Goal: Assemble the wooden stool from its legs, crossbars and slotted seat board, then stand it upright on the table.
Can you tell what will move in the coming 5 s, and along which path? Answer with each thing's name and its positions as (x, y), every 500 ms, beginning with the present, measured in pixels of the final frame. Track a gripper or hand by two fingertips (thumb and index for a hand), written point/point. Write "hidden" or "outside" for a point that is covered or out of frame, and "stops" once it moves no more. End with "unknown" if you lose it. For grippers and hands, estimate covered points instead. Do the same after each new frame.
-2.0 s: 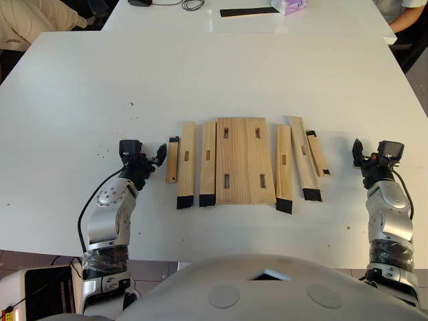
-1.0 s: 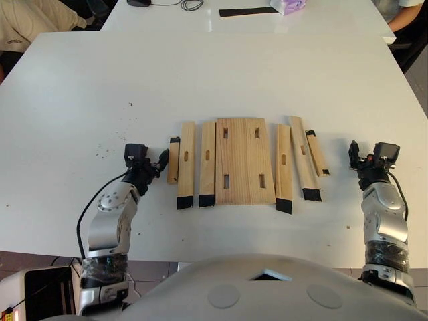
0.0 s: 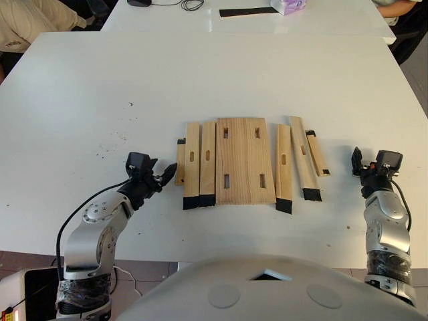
short wooden crossbar: (181, 162) (181, 162) (181, 159) (175, 158) (172, 151) (160, 111) (186, 61) (237, 57) (252, 67) (252, 83) (254, 90)
left gripper: (158, 159)/(177, 163) (167, 160)/(185, 166) (169, 159)/(188, 166) (159, 160)/(176, 166) (162, 159)/(175, 163) (150, 123)/(163, 125) (171, 78)/(183, 82) (218, 73)/(226, 80) (232, 82)/(240, 89) (233, 94)/(239, 101) (233, 102)/(239, 109)
right gripper: (356, 146)/(382, 151) (356, 146)/(382, 151) (355, 147)/(380, 152) (355, 149)/(380, 154) (357, 150)/(381, 155) (358, 145)/(383, 150) (323, 94)/(341, 96) (269, 58)/(280, 59) (247, 63)/(258, 65) (247, 67)/(257, 68) (251, 74)/(259, 72)

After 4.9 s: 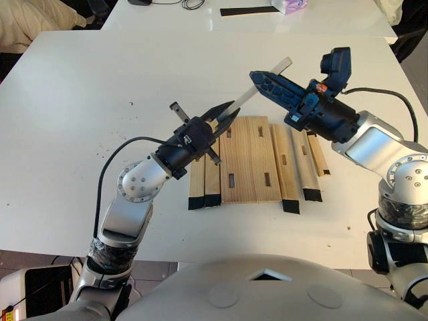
short wooden crossbar: (253, 90) (257, 87) (311, 116) (322, 137) (320, 144) (318, 151) (318, 149) (317, 148) (314, 151) (313, 153) (314, 159)
slotted wooden leg: (304, 159) (304, 159) (304, 159) (304, 159) (304, 158) (303, 163) (302, 166) (301, 167) (301, 167) (301, 167) (302, 171)
left gripper: (235, 101)/(240, 108) (225, 106)/(233, 116) (194, 109)/(205, 119) (186, 110)/(199, 119) (188, 108)/(201, 117) (190, 108)/(202, 118) (192, 106)/(204, 117) stops
right gripper: (250, 74)/(259, 72) (252, 74)/(259, 70) (300, 117)/(306, 104) (313, 142)/(317, 128) (311, 150)/(314, 136) (309, 156)/(312, 143) (309, 155)/(312, 142) (308, 154)/(310, 141) (306, 157)/(308, 143) (306, 159)/(307, 146) (306, 165)/(307, 151)
human hand on the right: outside outside outside outside outside outside outside outside (401, 31)/(402, 42) (394, 42)/(393, 47) (390, 45)/(391, 49)

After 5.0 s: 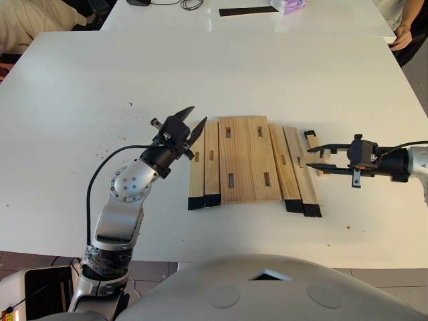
short wooden crossbar: (314, 159) (316, 144) (316, 142) (315, 140) (316, 138) (316, 139) (317, 140) (323, 142) (323, 141) (317, 139) (316, 135)
slotted wooden leg: (302, 171) (304, 163) (304, 162) (304, 161) (305, 160) (305, 160) (305, 161) (307, 162) (306, 161) (306, 159) (305, 156)
left gripper: (195, 106)/(207, 116) (201, 107)/(213, 118) (202, 106)/(214, 117) (203, 104)/(215, 115) (203, 104)/(214, 114) (198, 97)/(210, 107) (198, 96)/(211, 106) (196, 97)/(209, 107) (180, 96)/(194, 104) (172, 101)/(186, 107) (167, 109)/(182, 113)
right gripper: (306, 165)/(307, 151) (307, 149)/(308, 137) (305, 146)/(308, 132) (302, 143)/(308, 128) (303, 134)/(310, 114) (289, 110)/(298, 93) (291, 57)/(302, 40) (292, 79)/(305, 59) (284, 146)/(293, 128) (290, 180)/(296, 165) (302, 175)/(306, 159)
human hand on the right: (390, 45)/(391, 49) (391, 48)/(393, 55) (391, 48)/(393, 55) (391, 49)/(393, 55) (393, 48)/(395, 55) (394, 49)/(395, 55) (396, 49)/(396, 56) (397, 50)/(399, 56) (395, 49)/(396, 56) stops

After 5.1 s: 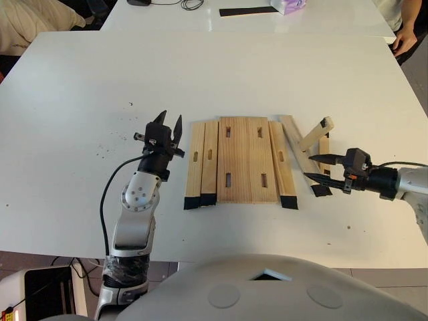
short wooden crossbar: (316, 134) (316, 134) (316, 134) (316, 134) (311, 115) (300, 52) (291, 45) (297, 28) (298, 39) (292, 52) (266, 66)
slotted wooden leg: (304, 155) (304, 155) (304, 155) (303, 154) (297, 139) (274, 91) (248, 96) (241, 77) (229, 89) (223, 103) (208, 105)
left gripper: (166, 110)/(181, 114) (160, 116)/(175, 120) (164, 113)/(179, 117) (168, 111)/(183, 116) (170, 107)/(184, 111) (190, 96)/(204, 104) (240, 106)/(251, 127) (228, 85)/(240, 98) (218, 78)/(238, 88) (233, 88)/(243, 104) (225, 92)/(233, 109)
right gripper: (304, 173)/(308, 158) (310, 165)/(326, 147) (301, 176)/(319, 164) (299, 174)/(318, 165) (299, 158)/(317, 150) (287, 118)/(304, 106) (284, 130)/(293, 111) (289, 121)/(296, 101) (279, 137)/(284, 115) (277, 147)/(281, 123) (284, 142)/(288, 123)

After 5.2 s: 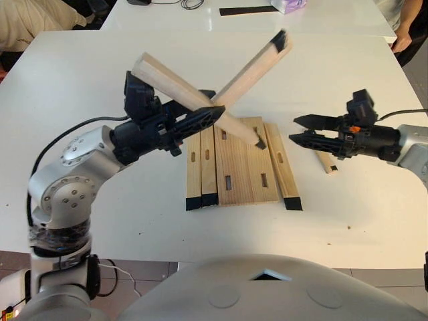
short wooden crossbar: (251, 72) (243, 147) (245, 153) (251, 158) (249, 154) (251, 144) (254, 146) stops
slotted wooden leg: (194, 166) (194, 166) (194, 166) (194, 166) (190, 165) (189, 165) (189, 165) (188, 165) (177, 162) (183, 130) (207, 82)
slotted wooden seat board: (243, 160) (243, 160) (243, 160) (243, 160) (240, 154) (240, 146) stops
slotted wooden leg: (199, 102) (198, 153) (198, 158) (203, 159) (205, 154) (209, 144) (213, 145) (211, 148) stops
left gripper: (215, 92)/(225, 108) (213, 145)/(219, 166) (214, 150)/(219, 172) (220, 152)/(224, 175) (221, 148)/(225, 169) (223, 139)/(227, 158) (215, 147)/(219, 167) (189, 165)/(202, 182) (165, 169)/(182, 182) (167, 140)/(186, 158) (187, 93)/(209, 121)
right gripper: (289, 136)/(294, 120) (298, 143)/(306, 126) (294, 145)/(303, 130) (294, 146)/(302, 130) (291, 148)/(298, 132) (286, 151)/(293, 134) (286, 150)/(293, 134) (300, 151)/(309, 135) (305, 153)/(317, 138) (324, 125)/(325, 108) (357, 78)/(341, 56)

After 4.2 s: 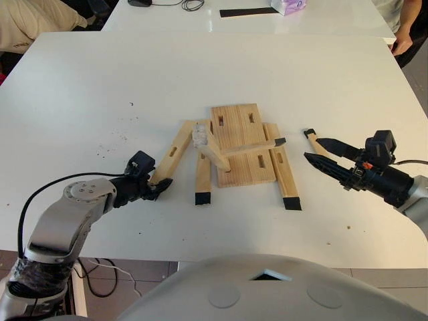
slotted wooden leg: (169, 159) (193, 111) (217, 62) (256, 49) (299, 73) (306, 83) (316, 49) (323, 17) (316, 87) (312, 125) (313, 137)
left gripper: (155, 168)/(173, 180) (175, 121)/(195, 143) (195, 75)/(218, 106) (219, 69)/(240, 107) (238, 103)/(254, 140) (244, 109)/(259, 148) (191, 22)/(231, 30) (144, 20)/(186, 23) (180, 120)/(198, 135) (201, 166)/(207, 189) (210, 161)/(217, 184)
right gripper: (304, 154)/(316, 140) (337, 106)/(331, 87) (370, 59)/(347, 35) (358, 48)/(326, 17) (293, 90)/(272, 55) (281, 113)/(269, 80) (304, 57)/(294, 28) (332, 16)/(324, 14) (304, 97)/(304, 81) (291, 140)/(296, 119) (293, 149)/(297, 129)

